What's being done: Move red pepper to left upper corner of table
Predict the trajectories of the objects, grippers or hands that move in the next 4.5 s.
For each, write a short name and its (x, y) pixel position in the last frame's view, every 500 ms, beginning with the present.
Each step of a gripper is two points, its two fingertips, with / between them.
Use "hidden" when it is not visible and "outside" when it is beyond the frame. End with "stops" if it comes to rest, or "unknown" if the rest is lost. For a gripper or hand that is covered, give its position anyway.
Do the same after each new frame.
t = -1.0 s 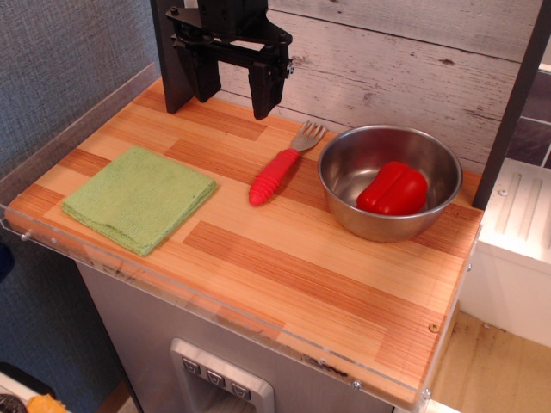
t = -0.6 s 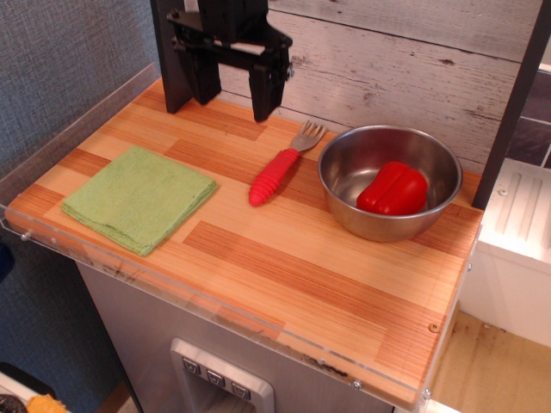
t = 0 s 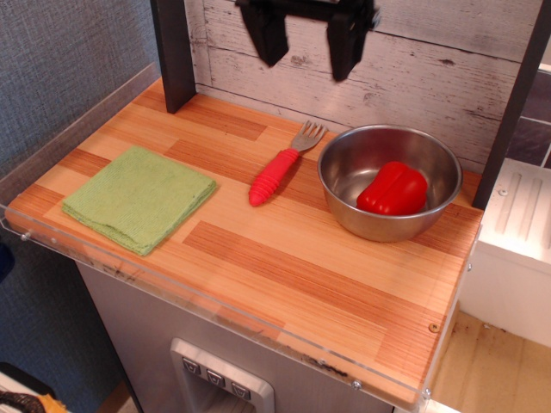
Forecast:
red bell pepper: (393, 190) (392, 190) (387, 188) (382, 187) (357, 166) (303, 116) (250, 65) (219, 93) (188, 121) (191, 124)
black robot gripper: (273, 65)/(339, 79) (347, 116)/(410, 139) (345, 143)/(405, 168) (343, 170)/(400, 197) (322, 166)/(376, 192) (272, 117)/(324, 135) (222, 68)/(272, 79) (189, 92)/(238, 102) (156, 117)/(204, 125) (146, 111)/(195, 119)

